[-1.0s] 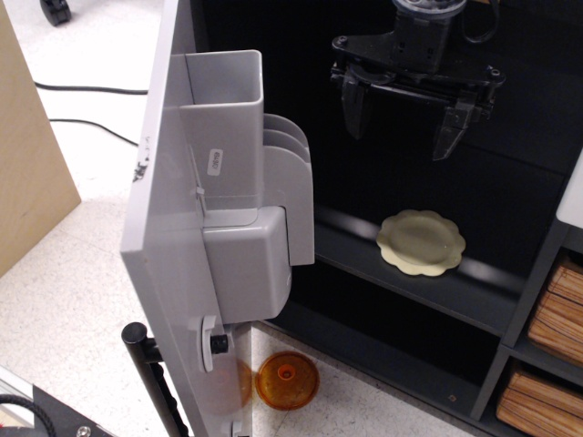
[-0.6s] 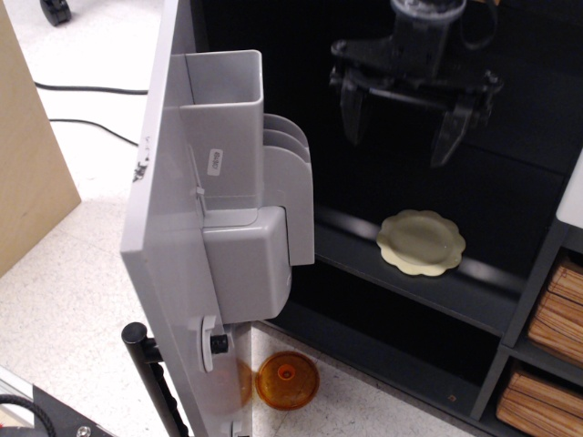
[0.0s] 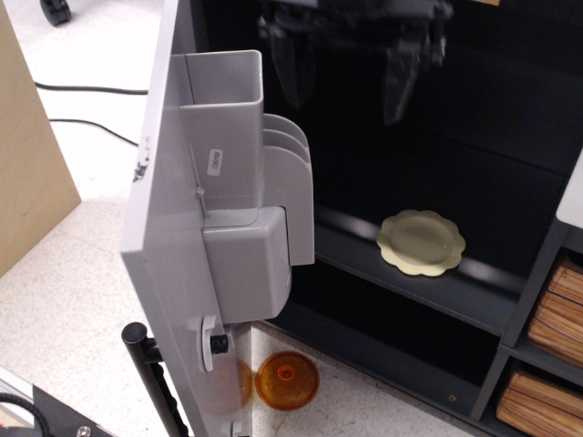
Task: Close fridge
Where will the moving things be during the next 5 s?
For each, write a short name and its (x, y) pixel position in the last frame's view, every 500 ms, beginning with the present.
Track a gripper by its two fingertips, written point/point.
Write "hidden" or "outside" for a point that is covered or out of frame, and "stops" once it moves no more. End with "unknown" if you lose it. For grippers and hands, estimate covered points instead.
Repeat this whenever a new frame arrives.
gray toy fridge door: (199, 241) (199, 241) (199, 241) (246, 235) (326, 224) (350, 213) (354, 211) (358, 208) (366, 198) (370, 191) (372, 187)
black robot gripper: (298, 107)/(391, 124) (207, 114)/(303, 129) (116, 120)/(216, 134) (197, 141)/(303, 151) (332, 141)/(442, 146) (345, 131)/(453, 135) (294, 187)/(394, 204) (345, 203)/(429, 227) (392, 188)/(472, 210) (431, 175)/(512, 194) (446, 171)/(525, 189)

